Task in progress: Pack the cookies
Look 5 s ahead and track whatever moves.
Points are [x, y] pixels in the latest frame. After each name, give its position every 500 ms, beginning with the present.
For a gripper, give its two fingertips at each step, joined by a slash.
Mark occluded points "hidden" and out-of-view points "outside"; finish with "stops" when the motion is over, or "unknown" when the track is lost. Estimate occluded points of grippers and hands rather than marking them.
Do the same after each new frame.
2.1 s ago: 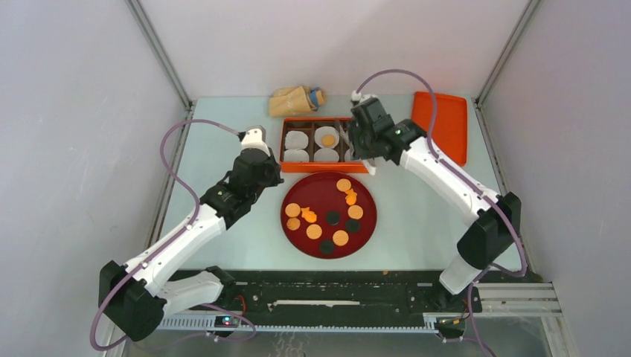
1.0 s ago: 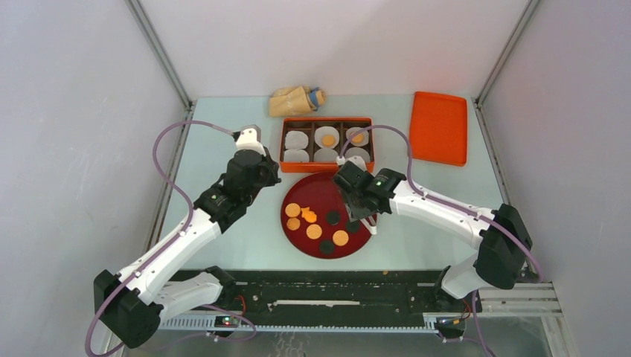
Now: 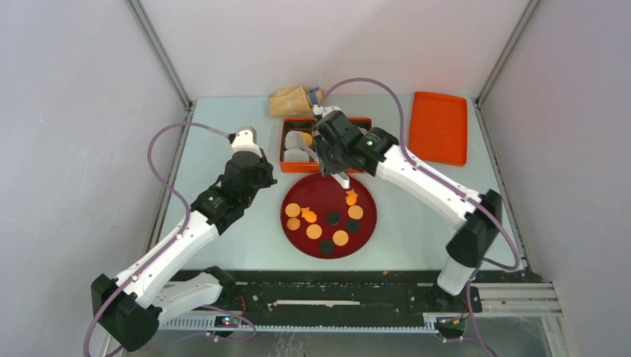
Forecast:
metal tongs: [324, 163] [315, 147] [314, 147] [318, 159] [331, 201] [330, 231] [333, 233] [337, 202] [340, 171] stops
fish-shaped orange cookie: [309, 215] [309, 215] [309, 215] [309, 215] [309, 215] [309, 215] hidden hidden [326, 155] [329, 157] [330, 159]
right gripper: [326, 173]/[335, 167] [316, 154]/[323, 148] [315, 154]/[324, 146] [319, 167]/[329, 158] [334, 212]/[345, 203] [332, 241]/[342, 232] [334, 242]/[343, 235] [337, 211]/[346, 205] [340, 180]/[349, 175] [341, 177]/[350, 172] [341, 182]/[354, 175]

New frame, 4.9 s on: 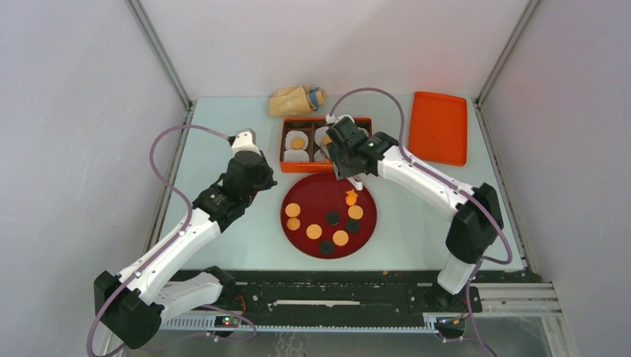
metal tongs: [340, 167] [356, 209] [363, 216] [364, 218] [367, 195] [371, 168] [369, 170] [359, 172] [334, 202] [336, 246] [336, 238]
fish-shaped orange cookie: [351, 197] hidden hidden [351, 197] [355, 178] [360, 152] [358, 155] hidden hidden [355, 157] [355, 157]
round orange cookie: [314, 232] [314, 232] [314, 232] [314, 232] [314, 232] [314, 232] [314, 232] [314, 232] [314, 232] [314, 232] [313, 216]
right gripper: [339, 177]/[352, 170] [356, 220]/[369, 213] [362, 227]/[374, 222] [364, 229]/[375, 224] [367, 206]/[377, 201] [371, 179]/[381, 175] [370, 179]/[381, 175] [361, 185]/[373, 178] [338, 215]/[350, 206] [337, 256]/[348, 248] [340, 249]/[348, 242]

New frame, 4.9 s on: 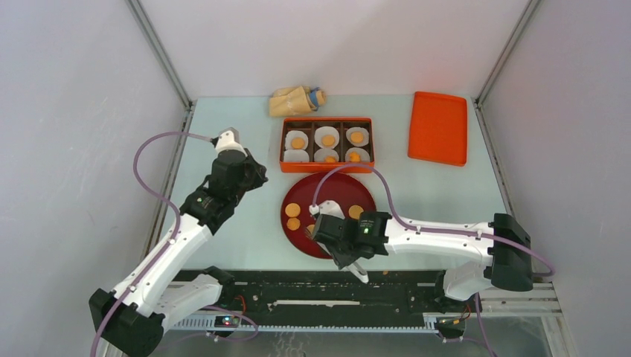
metal tongs: [337, 253] [329, 173] [309, 166] [307, 168] [334, 150] [367, 155] [387, 178] [387, 179] [393, 179] stops
round orange cookie: [314, 232] [313, 150] [296, 153] [295, 157] stops
left gripper: [267, 178]/[264, 181] [263, 178]/[260, 181] [261, 178]/[258, 181] [263, 179]/[260, 182] [265, 178]/[262, 181] [269, 176]/[266, 179] [274, 176]/[271, 178] [275, 176]/[272, 178] stops
right gripper: [341, 264]/[350, 257] [333, 186]/[342, 180] [311, 175]/[320, 169] [309, 176]/[320, 169] [335, 165]/[348, 159] [366, 173]/[379, 170] [385, 192]/[397, 190] [382, 187]/[395, 187] [382, 165]/[406, 166] [392, 131]/[413, 134] [403, 140]/[420, 142]

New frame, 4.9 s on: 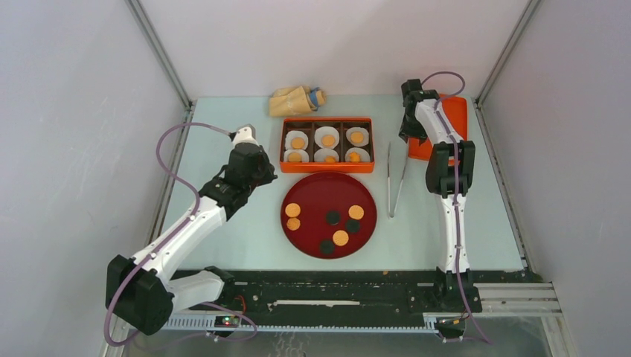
metal tongs: [396, 178] [391, 178] [396, 170] [401, 165] [400, 173] [401, 180] stops
orange box lid: [439, 128] [441, 130] [446, 126] [449, 122] [447, 127] [446, 132] [446, 133] [451, 134] [462, 134] [426, 143] [401, 150]
left gripper: [278, 176]/[275, 178] [286, 155]/[283, 158] [295, 142]/[292, 145] [302, 139]/[299, 142] [303, 140]/[300, 143] [303, 141]/[300, 144] [304, 142]/[301, 145] [305, 144]/[302, 147] [306, 146]/[304, 149] [320, 146]/[315, 151] [335, 148]/[332, 156]
right gripper: [402, 139]/[421, 142] [405, 145]/[416, 142] [411, 137]/[418, 135] [412, 129]/[419, 129] [408, 140]/[422, 139] [406, 147]/[426, 146] [411, 143]/[424, 141] [419, 144]/[425, 140] [430, 137]/[435, 135] [395, 144]/[400, 142] [374, 160]/[379, 158]

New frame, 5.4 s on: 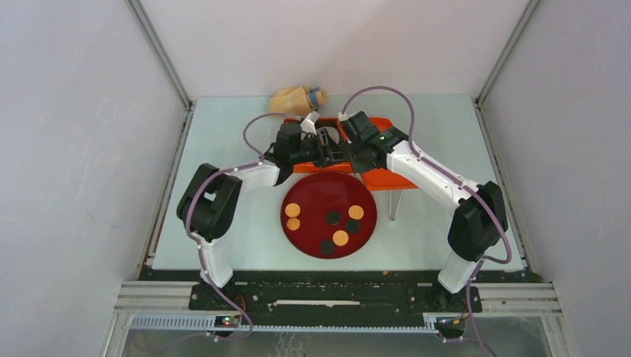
orange box lid: [383, 155] [377, 157] [367, 161] [351, 150] [339, 123] [335, 132] [332, 133] [341, 113] [342, 108] [312, 121] [312, 130]
left gripper: [347, 149]/[345, 161] [346, 149]/[344, 161] [339, 154]/[338, 162] [331, 143]/[329, 147] [325, 118]/[322, 121] [322, 122]/[318, 126] [317, 113]/[312, 119] [297, 80]/[292, 89] [272, 91]/[268, 95] [267, 108]/[264, 112] [268, 121]/[265, 125]
right gripper: [359, 173]/[365, 170] [355, 177]/[361, 175] [346, 182]/[352, 179] [339, 177]/[349, 173] [334, 172]/[346, 164] [340, 175]/[348, 170] [346, 172]/[351, 169] [354, 146]/[358, 145] [357, 124]/[361, 128] [344, 121]/[349, 124] [344, 127]/[349, 130]

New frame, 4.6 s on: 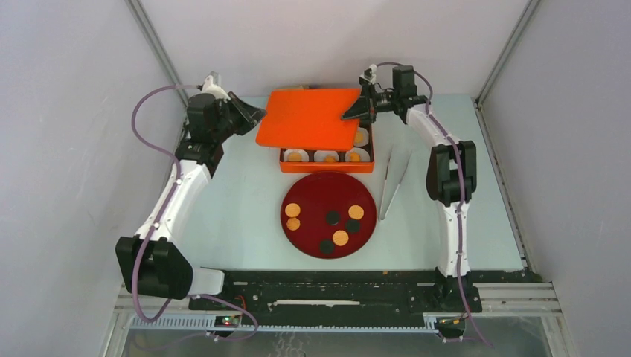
orange box lid: [309, 119] [313, 133] [324, 138] [334, 139] [337, 140] [338, 141] [336, 140] [334, 139] stops
left gripper: [266, 110]/[263, 114] [269, 124]/[266, 128] [277, 134]/[274, 138] [299, 146]/[296, 150] [312, 152]/[309, 155] [315, 151]/[312, 155] [307, 140]/[303, 146] [281, 133]/[277, 139] [263, 139]/[260, 143] [266, 142]/[263, 146] [279, 143]/[275, 148]
right gripper: [341, 118]/[346, 120] [345, 130]/[350, 132] [355, 135]/[361, 138] [362, 137]/[368, 140] [367, 135]/[378, 146] [377, 128]/[386, 142] [384, 128]/[391, 140] [386, 129]/[391, 135] [398, 127]/[401, 129] [391, 134]/[394, 136] [382, 140]/[385, 142]

